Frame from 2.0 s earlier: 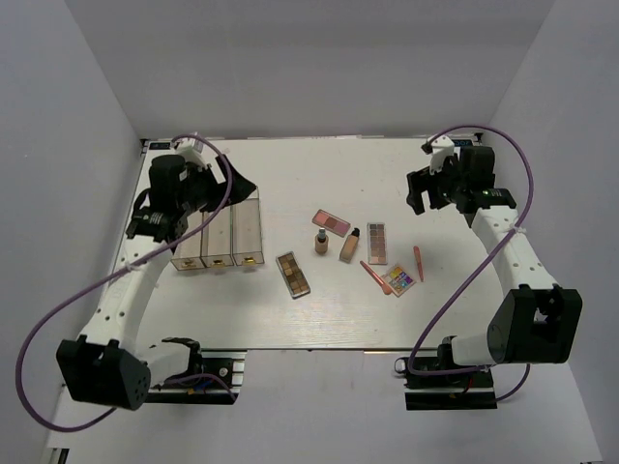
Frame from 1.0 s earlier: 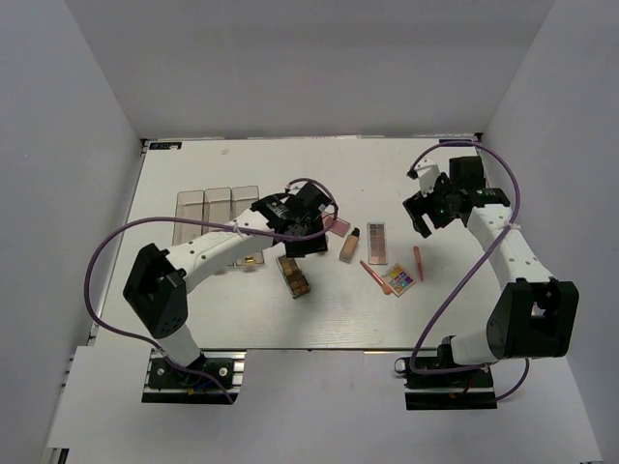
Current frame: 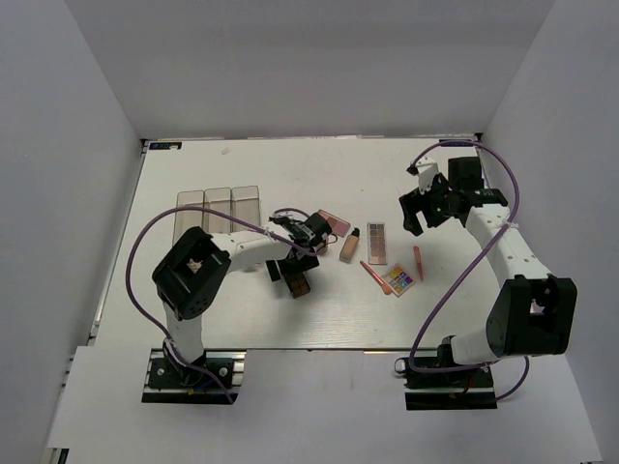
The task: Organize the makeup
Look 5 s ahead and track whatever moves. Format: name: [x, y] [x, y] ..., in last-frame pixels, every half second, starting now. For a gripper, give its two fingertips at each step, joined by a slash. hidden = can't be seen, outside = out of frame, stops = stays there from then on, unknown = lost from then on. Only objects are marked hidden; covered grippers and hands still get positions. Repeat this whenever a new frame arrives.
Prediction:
brown eyeshadow palette: [293, 275] [293, 275] [292, 256] [241, 220] [194, 212] [185, 217] [189, 227] [191, 231] stops
robot's left gripper: [279, 276]/[303, 268] [283, 274]/[300, 269] [286, 261]/[305, 257] [217, 211]/[236, 204] [181, 212]/[200, 207] [175, 211]/[194, 209] [175, 221]/[194, 220] [172, 218]/[194, 216] [192, 194]/[220, 184] [194, 216]/[221, 202] [193, 233]/[217, 214]
robot's right gripper: [405, 226]/[428, 211] [405, 225]/[428, 210] [404, 228]/[427, 214] [403, 227]/[425, 213] [401, 227]/[424, 213] [401, 227]/[423, 213] [399, 229]/[421, 216] [398, 228]/[420, 215] [385, 234]/[404, 227] [367, 240]/[391, 233] [364, 244]/[389, 237]

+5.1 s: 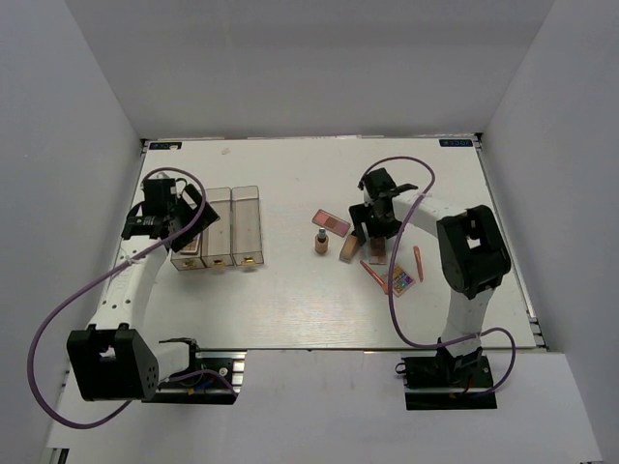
long rose-toned eyeshadow palette: [377, 244] [379, 244] [348, 198] [260, 178] [206, 207] [196, 224] [192, 231] [187, 235] [186, 237] [192, 236] [192, 236]
robot's left gripper: [193, 237]/[217, 217] [187, 230]/[211, 211] [190, 205]/[215, 189] [184, 178]/[211, 171] [170, 172]/[200, 170] [169, 183]/[200, 180] [170, 187]/[201, 184] [178, 187]/[206, 183] [184, 189]/[209, 182] [203, 191]/[213, 186] [226, 214]/[239, 204]
robot's right gripper: [362, 244]/[386, 237] [370, 241]/[387, 237] [349, 164]/[364, 155] [244, 188]/[253, 175] [187, 204]/[195, 193] [174, 221]/[183, 212] [174, 219]/[184, 211] [174, 222]/[185, 212] [179, 226]/[189, 215] [238, 146]/[254, 129] [331, 174]/[340, 166]

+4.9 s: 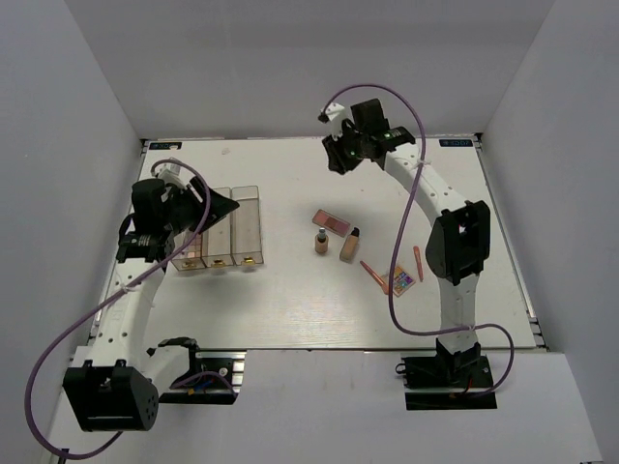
pink blush palette: [331, 222] [331, 222] [331, 222] [331, 222] [329, 218] [317, 204] [250, 180] [194, 204] hidden hidden hidden
robot's left gripper: [226, 213]/[238, 203] [225, 216]/[239, 206] [223, 219]/[238, 209] [222, 221]/[237, 211] [221, 223]/[236, 213] [218, 217]/[233, 208] [212, 197]/[227, 193] [209, 201]/[224, 199] [208, 208]/[223, 204] stops
robot's right gripper: [329, 169]/[336, 162] [339, 221]/[353, 203] [328, 234]/[341, 216] [326, 235]/[338, 216] [324, 227]/[331, 216] [311, 206]/[318, 194] [238, 183]/[243, 172] [182, 210]/[186, 200] [175, 218]/[181, 208] [172, 223]/[179, 213] [176, 225]/[185, 214]

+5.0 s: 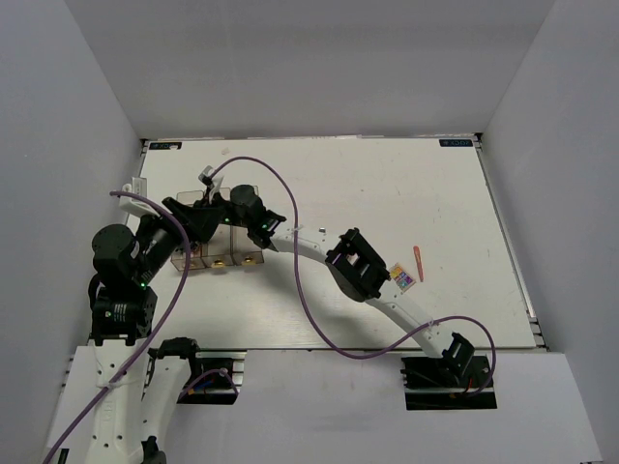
small round foundation bottle: [321, 242] [321, 242] [321, 242] [321, 242] [321, 242] [321, 242] [321, 242] [318, 236] [280, 190] [223, 195] [214, 211]
robot's left gripper: [208, 212]/[223, 207] [211, 206]/[223, 202] [233, 205]/[234, 204] [279, 222]/[293, 218] [309, 231]/[331, 231] [310, 233]/[333, 236] [311, 238]/[334, 243] [317, 238]/[329, 240] [268, 187]/[281, 186] [215, 199]/[227, 196] [205, 211]/[221, 207]
robot's right gripper: [176, 225]/[185, 214] [202, 212]/[204, 211] [254, 139]/[265, 127] [353, 169]/[355, 167] [379, 189]/[390, 182] [381, 190]/[393, 184] [382, 190]/[394, 184] [382, 191]/[394, 184] [382, 197]/[390, 192] stops

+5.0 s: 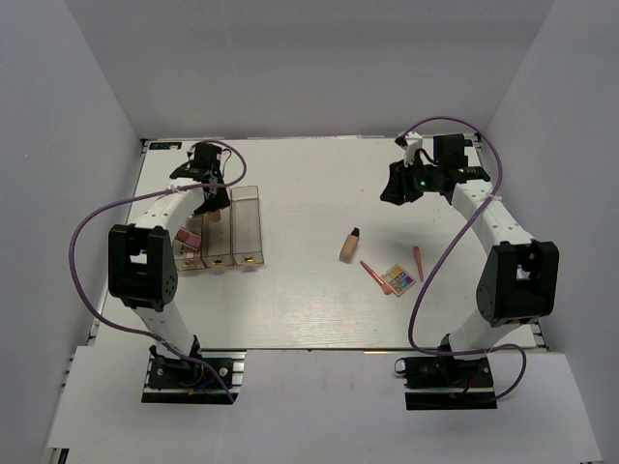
tall foundation bottle with black cap: [349, 246] [349, 246] [349, 246] [349, 246] [347, 242] [345, 237] hidden hidden hidden [217, 245] [217, 245]
robot's left gripper: [205, 211]/[220, 207] [208, 205]/[224, 201] [285, 191]/[296, 190] [334, 230]/[355, 236] [340, 241]/[361, 249] [340, 239]/[351, 243] [305, 204]/[317, 205] [225, 218]/[237, 216] [203, 238]/[214, 235] [203, 235]/[221, 231] [212, 215]/[234, 209]
robot's right gripper: [381, 197]/[390, 192] [381, 197]/[390, 192] [380, 200]/[390, 195] [389, 211]/[407, 205] [400, 209]/[419, 205] [401, 209]/[419, 206] [399, 210]/[416, 207] [398, 210]/[414, 207] [398, 210]/[414, 207] [395, 216]/[414, 212] [399, 258]/[403, 236]

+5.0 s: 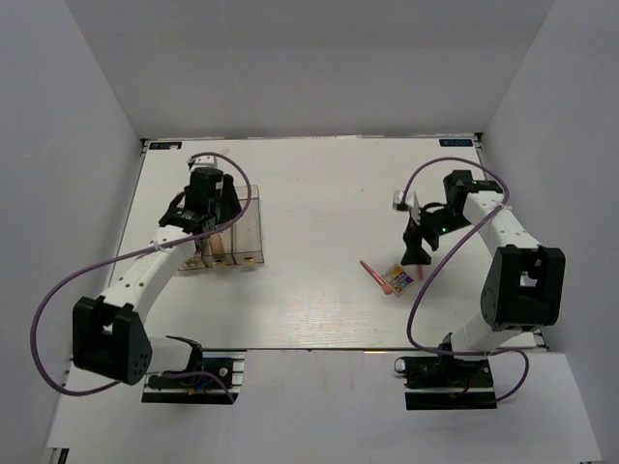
square multicolour palette: [399, 280] [399, 280] [398, 280] [398, 280] [385, 246] [320, 213] [243, 219] [190, 224] [186, 228] stops
robot's left gripper: [214, 212]/[236, 206] [229, 219]/[252, 214] [224, 228]/[248, 221] [223, 229]/[247, 222] [224, 212]/[248, 205] [229, 167]/[251, 164] [225, 147]/[247, 148] [216, 150]/[238, 153] [215, 157]/[237, 160] [219, 162]/[240, 163] [218, 162]/[239, 163]
robot's right gripper: [401, 263]/[403, 240] [416, 282]/[403, 256] [408, 283]/[391, 260] [406, 291]/[388, 268] [398, 274]/[385, 254] [329, 226]/[322, 202] [232, 227]/[230, 206] [181, 233]/[184, 212] [176, 233]/[182, 212] [177, 238]/[182, 216] [180, 244]/[184, 219]

